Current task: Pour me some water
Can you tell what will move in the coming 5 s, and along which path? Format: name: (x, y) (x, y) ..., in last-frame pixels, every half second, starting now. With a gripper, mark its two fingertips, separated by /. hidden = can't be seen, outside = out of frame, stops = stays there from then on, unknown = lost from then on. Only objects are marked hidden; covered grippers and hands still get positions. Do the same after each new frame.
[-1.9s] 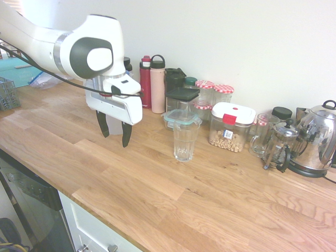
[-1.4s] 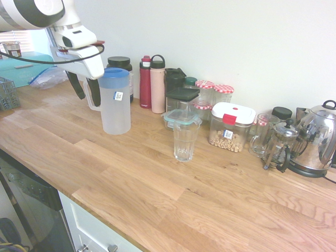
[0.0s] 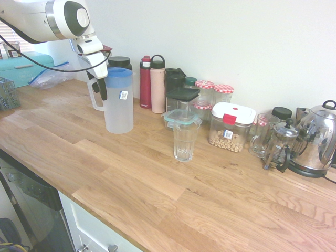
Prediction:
translucent pitcher with blue lid: (117, 100) (117, 100) (117, 100) (119, 96) (121, 89) (130, 80) (171, 66) (212, 70) (234, 95) (228, 119) (224, 135)
robot gripper with black fingers: (98, 93)/(104, 100) (98, 95)/(104, 101) (99, 98)/(103, 102) (102, 95)/(107, 98) (106, 88)/(113, 91) (120, 79)/(129, 82) (171, 67)/(182, 64) (220, 70)/(230, 65) (245, 91)/(251, 88) (239, 113)/(245, 109) (235, 126)/(240, 122)

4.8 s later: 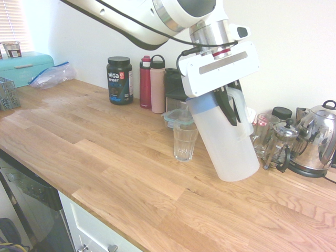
translucent pitcher with blue lid: (225, 133) (222, 136) (220, 139) (223, 136) (225, 131) (190, 106) (156, 82) (123, 61) (111, 83) (106, 96) (108, 99)
robot gripper with black fingers: (235, 126)/(241, 122) (234, 126)/(239, 122) (232, 126)/(237, 122) (234, 122)/(238, 118) (234, 116)/(238, 112) (191, 94)/(198, 93) (149, 72)/(158, 75) (108, 55)/(119, 60) (99, 86)/(104, 86) (92, 100)/(97, 101) (96, 104)/(100, 104)

